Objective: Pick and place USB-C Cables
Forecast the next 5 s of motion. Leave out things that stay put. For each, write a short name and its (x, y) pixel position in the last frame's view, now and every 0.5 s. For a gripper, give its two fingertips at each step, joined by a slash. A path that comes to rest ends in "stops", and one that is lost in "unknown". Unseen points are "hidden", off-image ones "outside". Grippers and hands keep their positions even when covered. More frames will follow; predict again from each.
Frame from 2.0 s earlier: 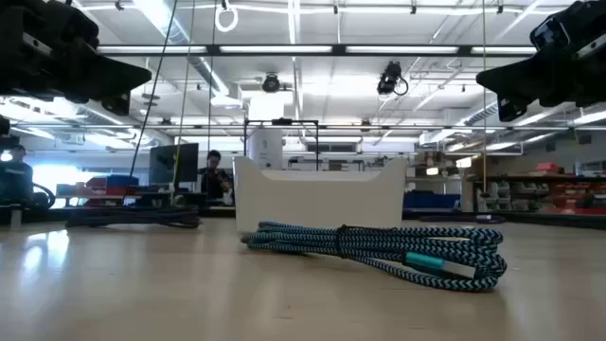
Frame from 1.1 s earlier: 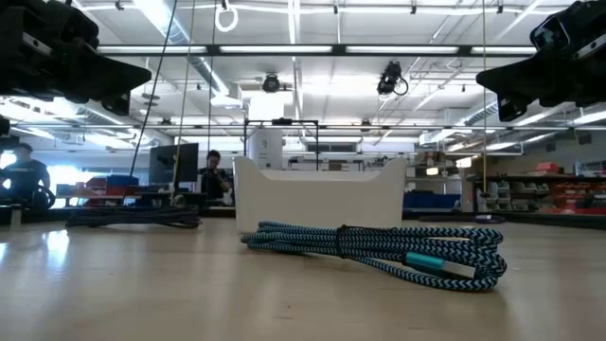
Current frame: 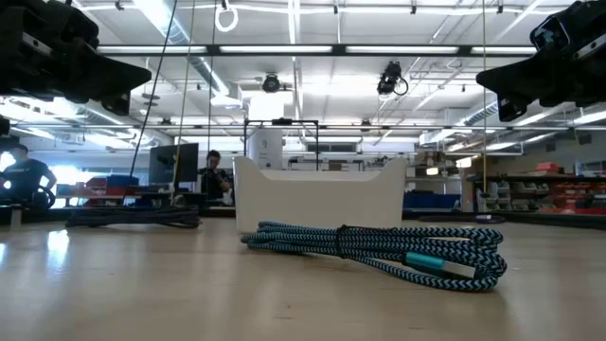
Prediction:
robot's left gripper: (150, 76)/(148, 75) (150, 76)/(148, 75) (150, 76)/(148, 75) (150, 76)/(148, 75) (150, 73)/(148, 71) (150, 56)/(149, 54) (153, 55)/(150, 52) (158, 73)/(152, 60) (167, 88)/(163, 74) (150, 150)/(141, 145) (133, 189)/(119, 193)
robot's right gripper: (478, 79)/(476, 80) (478, 79)/(476, 80) (478, 79)/(476, 80) (478, 79)/(476, 80) (478, 79)/(476, 80) (481, 32)/(480, 33) (486, 15)/(485, 17) (468, 57)/(468, 58) (462, 93)/(462, 95) (460, 99)/(459, 109) (460, 93)/(458, 107)

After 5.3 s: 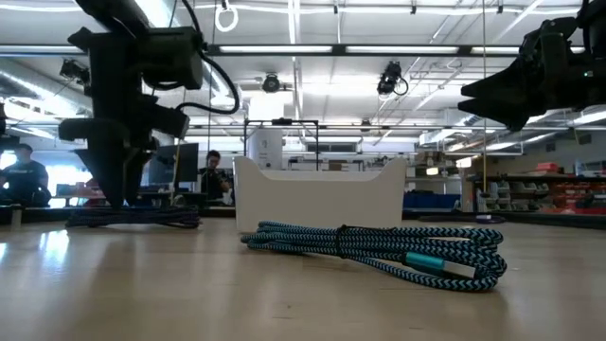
dark purple braided cable: (134, 218) (134, 218) (132, 218) (151, 192) (214, 126) (277, 102) (306, 131) (315, 165) hidden hidden hidden
robot's left gripper: (133, 204)/(120, 208) (128, 217)/(116, 220) (124, 227)/(114, 230) (127, 211)/(126, 211) (211, 118)/(211, 118) (265, 120)/(265, 120) (300, 144)/(300, 143) (298, 164)/(298, 164) (298, 158)/(299, 157) (321, 85)/(317, 80) (332, 83)/(322, 76)

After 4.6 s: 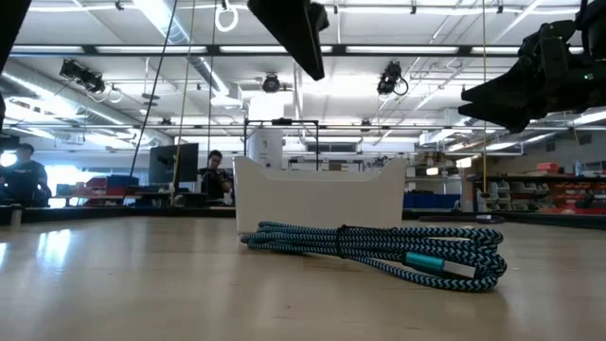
teal and black braided cable: (381, 252) (381, 252) (381, 252) (380, 251) (379, 248) (376, 242) (380, 196) (379, 140) (372, 101) (370, 81) (346, 92)
robot's left gripper: (320, 78)/(314, 72) (333, 98)/(323, 92) (308, 178)/(288, 178) (325, 211)/(302, 214) (308, 235)/(278, 240) (307, 243)/(302, 244) (319, 210)/(317, 210) (339, 131)/(339, 131) (341, 108)/(341, 108) (344, 88)/(344, 87) (320, 104)/(320, 104)

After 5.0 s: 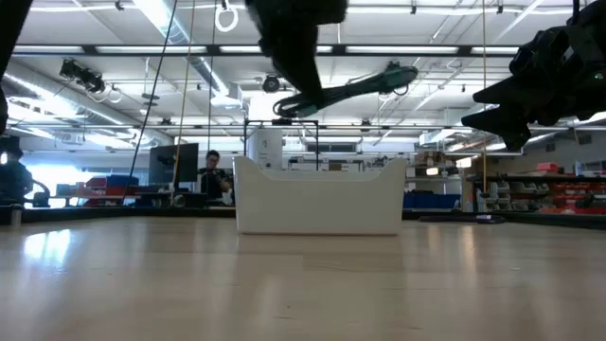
teal and black braided cable: (346, 92) (306, 136) hidden hidden hidden hidden hidden hidden hidden hidden hidden
robot's left gripper: (320, 104)/(320, 104) (287, 144)/(287, 144) (294, 156)/(296, 153) (292, 108)/(291, 101) (141, 49)/(110, 29) outside outside outside outside outside (240, 117)/(237, 115)

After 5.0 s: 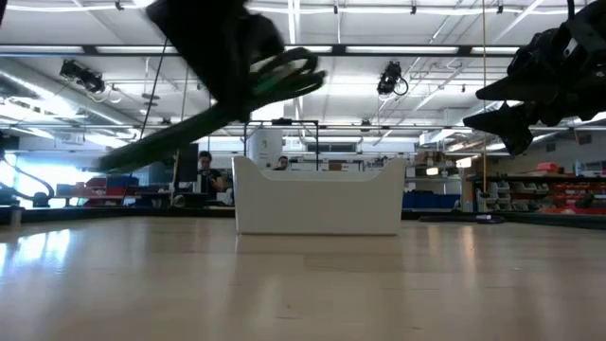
green braided cable: (214, 115) (294, 102) (303, 128) (311, 154) (318, 173) hidden hidden hidden hidden hidden hidden
robot's left gripper: (240, 117)/(237, 115) (315, 104)/(315, 103) (325, 133)/(324, 133) (331, 163)/(331, 163) (336, 171)/(334, 172) (332, 170)/(331, 172) (366, 82)/(367, 78) (340, 71)/(340, 67) (298, 86)/(300, 83) (278, 107)/(278, 104) (262, 96)/(262, 92)
robot's right gripper: (475, 97)/(463, 123) (475, 99)/(464, 124) (475, 98)/(464, 123) (475, 102)/(463, 125) (474, 105)/(462, 127) (473, 106)/(461, 127) (448, 90)/(449, 103) (405, 101)/(412, 106) (399, 155)/(407, 154) (408, 180)/(416, 177) (425, 188)/(431, 184)

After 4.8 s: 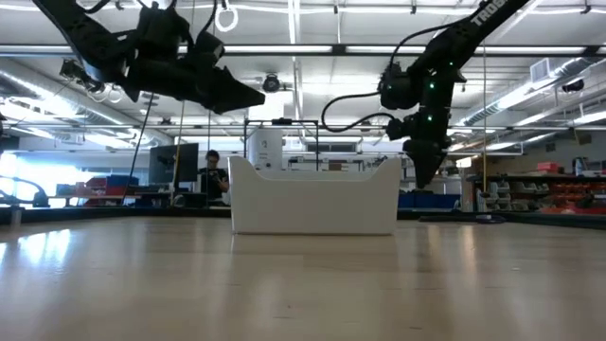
purple cable with silver plug: (462, 219) (462, 219) (462, 219) (462, 219) (462, 219) (462, 219) (459, 217) (422, 185) (356, 136) (320, 140) (306, 177)
robot's right gripper: (420, 185)/(427, 181) (438, 190)/(444, 186) (456, 191)/(461, 187) (475, 206)/(478, 201) (480, 214)/(483, 207) (484, 221)/(487, 213) (483, 220)/(483, 219) (452, 189)/(452, 189) (375, 120)/(375, 120) (350, 147)/(350, 147) (353, 159)/(352, 159)

